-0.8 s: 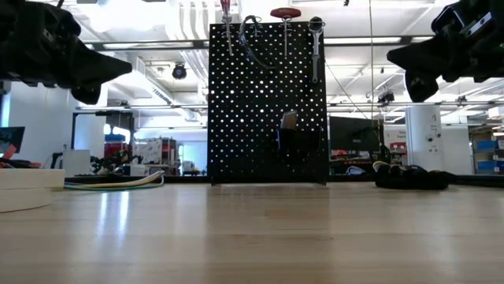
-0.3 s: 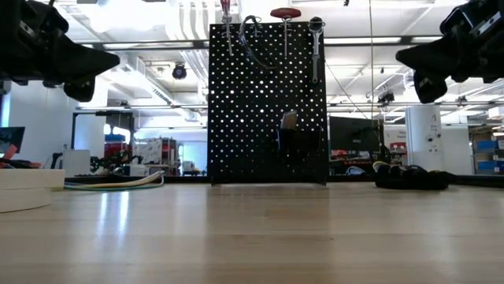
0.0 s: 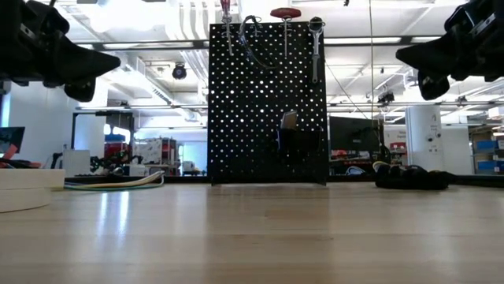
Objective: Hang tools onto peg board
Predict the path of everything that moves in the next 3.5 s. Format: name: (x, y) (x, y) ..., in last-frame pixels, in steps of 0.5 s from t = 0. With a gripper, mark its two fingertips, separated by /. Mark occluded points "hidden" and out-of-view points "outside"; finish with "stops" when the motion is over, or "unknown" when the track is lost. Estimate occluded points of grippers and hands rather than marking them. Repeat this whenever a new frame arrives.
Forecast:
robot's left gripper: (119, 63)/(119, 63) (124, 82)/(124, 82) (125, 90)/(125, 90) (126, 96)/(126, 96) (126, 100)/(126, 100) stops

